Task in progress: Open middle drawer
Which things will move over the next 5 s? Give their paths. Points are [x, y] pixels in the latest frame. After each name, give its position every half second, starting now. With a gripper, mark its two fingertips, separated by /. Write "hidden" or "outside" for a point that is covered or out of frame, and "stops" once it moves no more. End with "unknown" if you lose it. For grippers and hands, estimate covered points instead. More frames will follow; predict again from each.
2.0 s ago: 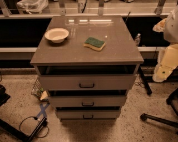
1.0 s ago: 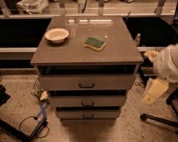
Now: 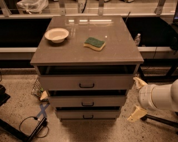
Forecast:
robot gripper: [134, 78]/[129, 120] [125, 82]/[118, 121] [116, 85]/[107, 122] [112, 85]/[103, 119] [110, 87]/[101, 118] [107, 90]/[100, 119] [104, 92]/[98, 121] [100, 92]/[97, 121] [99, 92]/[97, 119] [100, 92]/[97, 115] [100, 93]/[98, 108]

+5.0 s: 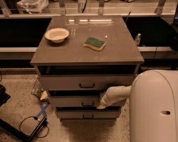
grey drawer with black handle: [87, 99] [87, 100] [87, 101] [87, 102] [87, 103] [87, 104] [87, 106] [87, 107] stops
robot gripper: [100, 93]/[98, 108] [100, 95]/[98, 105] [100, 96]/[98, 105] [101, 98]/[99, 107] [101, 99]/[100, 108] [102, 102]/[101, 110] [103, 108]/[102, 115] [103, 110]/[103, 116] [104, 111]/[104, 117] [105, 110]/[105, 119] [106, 107]/[105, 125]

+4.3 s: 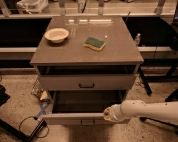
grey drawer with black handle: [87, 108] [87, 108] [87, 108] [87, 108] [87, 108] [87, 112] [87, 114] stops
robot gripper: [104, 112]/[104, 118] [105, 108]/[105, 123] [106, 104]/[106, 129] [106, 104]/[105, 130] [104, 111]/[103, 124] [105, 120]/[104, 128] [105, 123]/[105, 130] [105, 124]/[105, 131] [106, 119]/[105, 135] [108, 113]/[107, 137] [112, 112]/[111, 126]

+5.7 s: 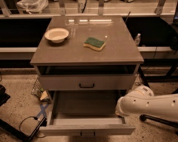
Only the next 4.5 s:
grey drawer with black handle: [87, 114] [87, 114] [87, 114] [87, 114] [87, 114] [87, 116] [87, 118] [87, 118] [87, 118] [87, 121]
robot gripper: [116, 110]/[116, 113] [113, 108]/[113, 111] [111, 109]/[111, 112] [110, 112]/[110, 114] [109, 117]/[109, 120] [109, 123]/[109, 127] [109, 128]/[109, 131] [108, 127]/[109, 130] [108, 127]/[109, 130] [110, 116]/[110, 139]

